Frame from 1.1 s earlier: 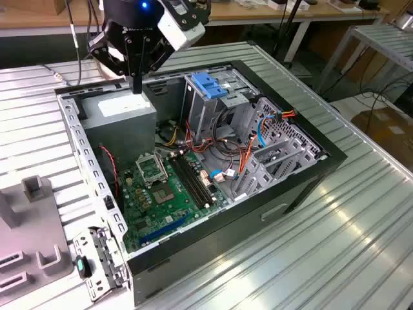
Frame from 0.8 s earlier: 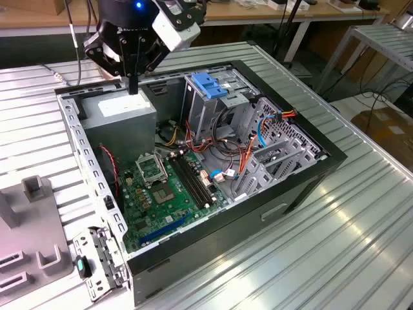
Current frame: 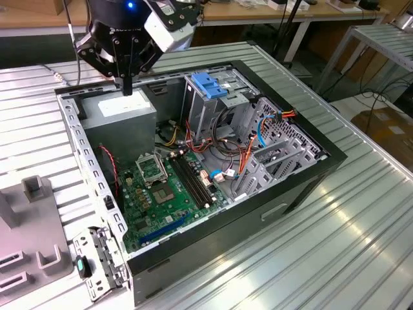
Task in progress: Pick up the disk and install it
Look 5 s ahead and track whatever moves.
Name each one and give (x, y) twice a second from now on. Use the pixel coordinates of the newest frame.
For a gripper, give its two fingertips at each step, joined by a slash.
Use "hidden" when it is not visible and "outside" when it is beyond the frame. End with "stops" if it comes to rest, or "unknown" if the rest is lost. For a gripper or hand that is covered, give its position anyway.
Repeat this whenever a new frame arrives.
gripper: (129, 95)/(128, 95) (126, 95)/(126, 95) (124, 96)/(124, 96) (123, 96)/(122, 96) (121, 97)/(120, 97) (119, 97)/(119, 97) (118, 97)/(117, 97) (116, 98)/(115, 98) (114, 98)/(113, 98) (111, 99)/(110, 99) (108, 99)/(108, 99)

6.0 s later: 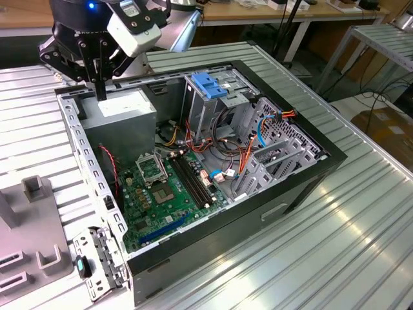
gripper: (103, 100)/(103, 100) (101, 101)/(101, 101) (99, 101)/(98, 101) (96, 102)/(95, 102) (93, 102)/(93, 102) (90, 103)/(90, 103) (87, 104)/(87, 104) (84, 104)/(84, 104) (81, 105)/(81, 105) (78, 106)/(78, 106) (75, 106)/(75, 106)

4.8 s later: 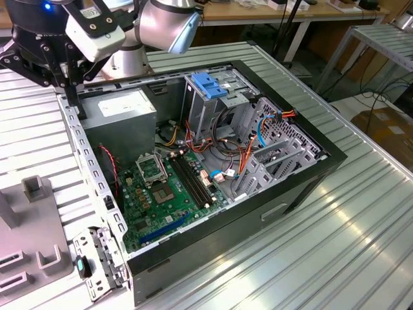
gripper: (76, 106)/(76, 106) (74, 106)/(73, 107) (71, 107)/(71, 107) (68, 108)/(68, 108) (64, 108)/(63, 108) (59, 109)/(58, 109) (55, 110)/(55, 110) (50, 111)/(50, 111) (47, 112)/(46, 112) (42, 112)/(42, 112) (39, 113)/(39, 113)

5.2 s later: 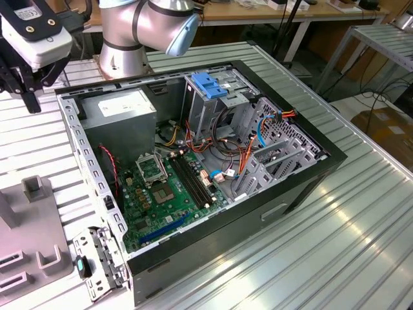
gripper: (38, 113)/(37, 113) (35, 114)/(34, 114) (31, 115)/(31, 115) (28, 115)/(27, 116) (24, 116)/(23, 116) (20, 117)/(19, 117) (16, 118)/(16, 118) (11, 119)/(11, 119) (8, 120)/(8, 120) (5, 120)/(4, 120) outside

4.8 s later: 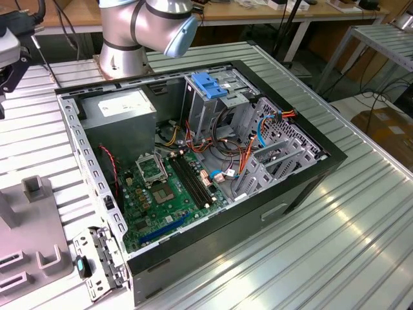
gripper: (2, 121)/(1, 121) outside outside outside outside outside outside outside outside outside outside

